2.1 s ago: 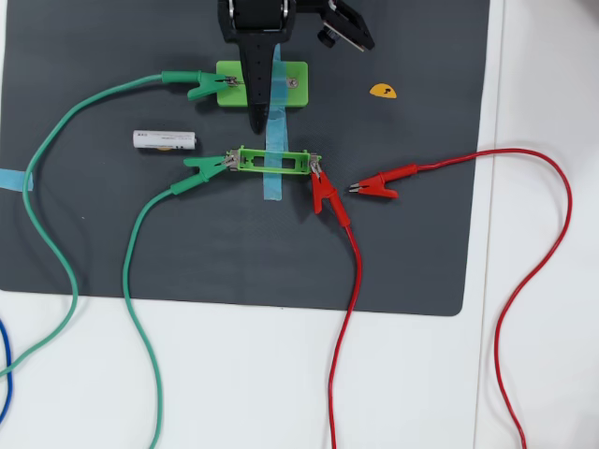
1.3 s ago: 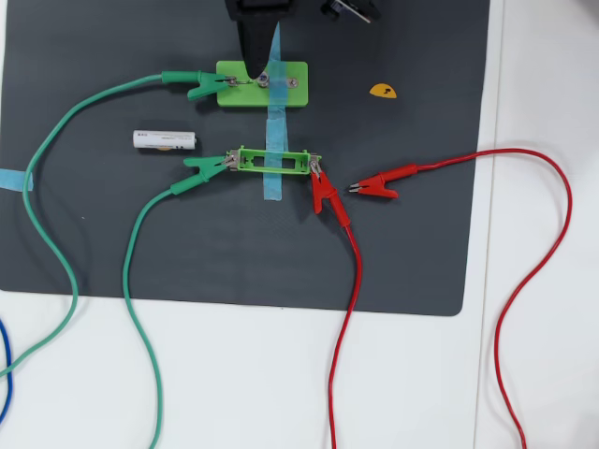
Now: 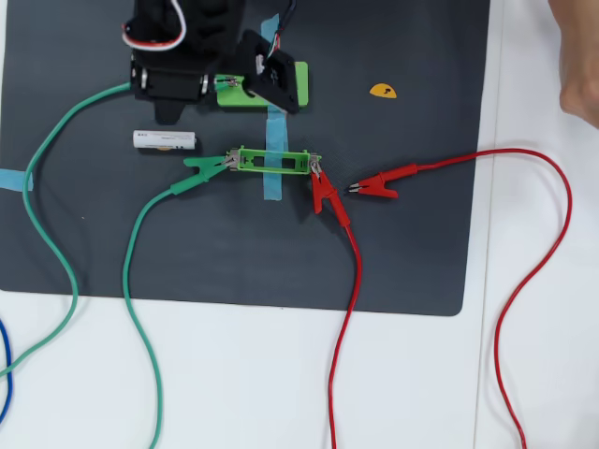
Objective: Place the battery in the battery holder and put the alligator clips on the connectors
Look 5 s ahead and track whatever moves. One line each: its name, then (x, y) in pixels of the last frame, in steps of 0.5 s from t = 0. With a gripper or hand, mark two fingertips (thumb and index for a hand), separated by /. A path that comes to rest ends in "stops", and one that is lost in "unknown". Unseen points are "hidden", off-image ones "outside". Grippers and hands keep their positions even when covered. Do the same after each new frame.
black robot gripper: (167, 123)/(169, 114) (159, 152)/(165, 129) (160, 163)/(167, 133) (166, 162)/(173, 131) (162, 165)/(169, 130) (150, 169)/(160, 129) (150, 172)/(160, 131) (152, 174)/(162, 134) (155, 170)/(163, 134) (158, 161)/(163, 133) (160, 153)/(164, 132)
human hand: outside (597, 173)/(597, 154) (597, 179)/(597, 159) (596, 188)/(597, 166) (592, 191)/(597, 169) (588, 190)/(597, 170) (582, 191)/(597, 171) (577, 191)/(597, 173) (574, 191)/(597, 173) (573, 189)/(597, 172) (573, 185)/(597, 170)

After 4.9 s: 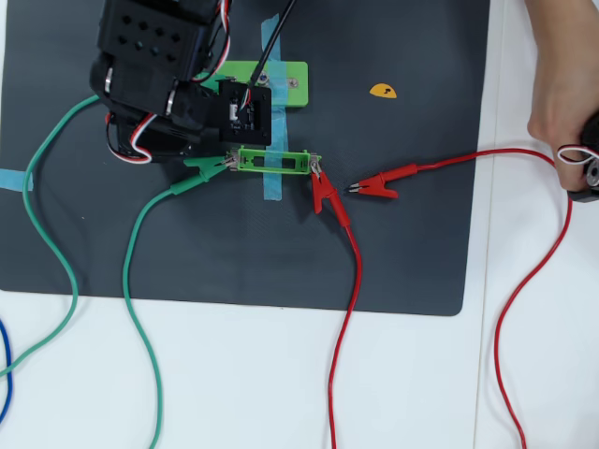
white AA battery: hidden hidden hidden hidden (265, 140) (277, 155) (278, 159) stops
black robot gripper: (160, 154)/(164, 132) (161, 149)/(164, 132) (153, 142)/(155, 125) (211, 148)/(213, 128) (260, 155)/(262, 134) (274, 165)/(275, 147) (275, 174)/(276, 152) stops
human hand: (572, 187)/(597, 171) (577, 178)/(597, 166) (591, 163)/(597, 145) outside outside outside outside outside outside outside outside

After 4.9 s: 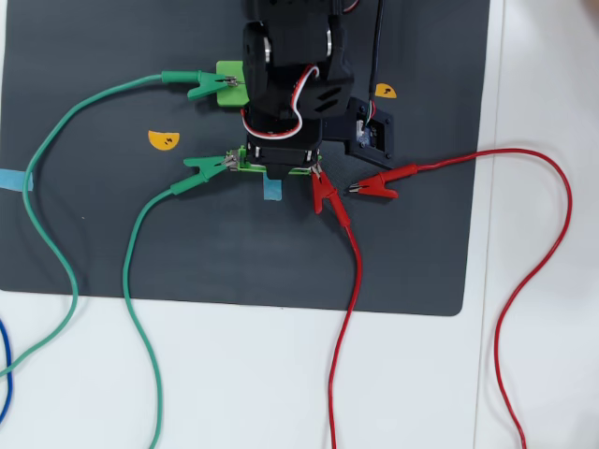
black robot gripper: (276, 178)/(277, 154) (273, 178)/(274, 154) (271, 178)/(273, 154) (272, 178)/(273, 155) (271, 182)/(272, 155) (272, 200)/(273, 156) (278, 198)/(279, 150) (274, 165)/(275, 154) (267, 176)/(268, 165) (266, 173)/(267, 163) (280, 172)/(280, 164)

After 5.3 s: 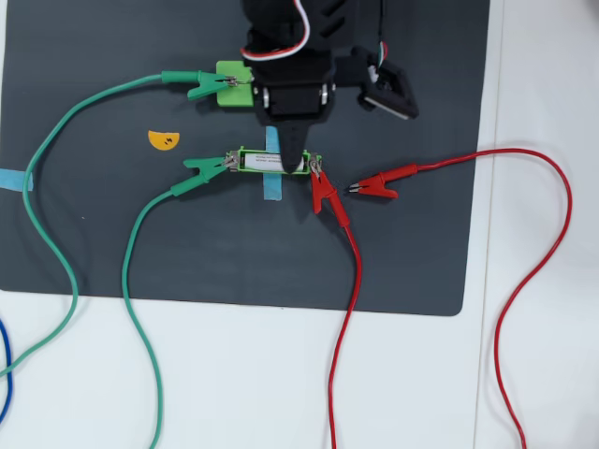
black robot gripper: (290, 172)/(290, 165) (401, 179)/(397, 163) (413, 208)/(409, 175) (397, 226)/(394, 180) (389, 229)/(387, 178) (389, 223)/(388, 174) (389, 217)/(389, 170) (385, 214)/(385, 168) (392, 214)/(391, 168) (394, 206)/(393, 167) (389, 191)/(388, 164)

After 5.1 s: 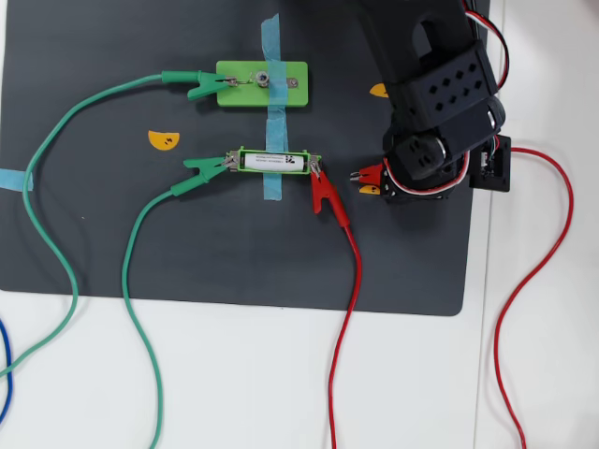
red alligator clip: (384, 172) (383, 171) (382, 169) (373, 150) (359, 138) (344, 127) (336, 131) (329, 124) (327, 119) (330, 110) (331, 99)
black robot gripper: (387, 188)/(387, 164) (386, 184)/(385, 164) (385, 180)/(384, 162) (373, 162)/(375, 144) (358, 149)/(363, 132) (341, 139)/(350, 122) (332, 140)/(344, 125) (324, 133)/(337, 118) (322, 129)/(334, 113) (327, 121)/(338, 105) (328, 109)/(339, 94)

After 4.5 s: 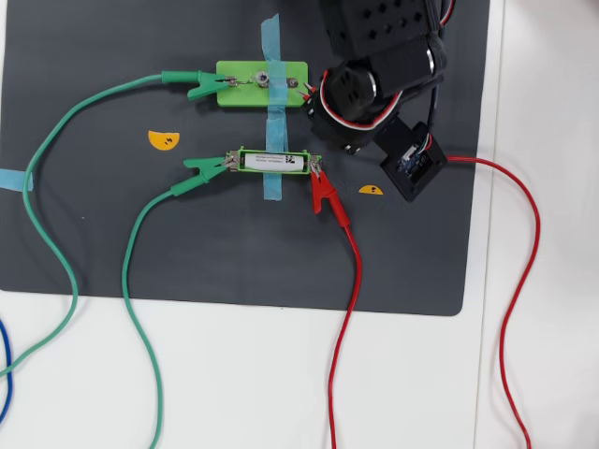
red alligator clip: (330, 110) (331, 99) (333, 97) (331, 96) (329, 94) (327, 93) (329, 91) (336, 90) (341, 90) (333, 94) (324, 98)
black robot gripper: (327, 121)/(338, 105) (328, 109)/(339, 94) (329, 108)/(341, 92) (327, 106)/(338, 90) (325, 104)/(336, 89) (323, 103)/(333, 87) (326, 101)/(336, 85) (334, 101)/(342, 84) (340, 101)/(347, 83) (331, 105)/(339, 87) (323, 110)/(332, 92)

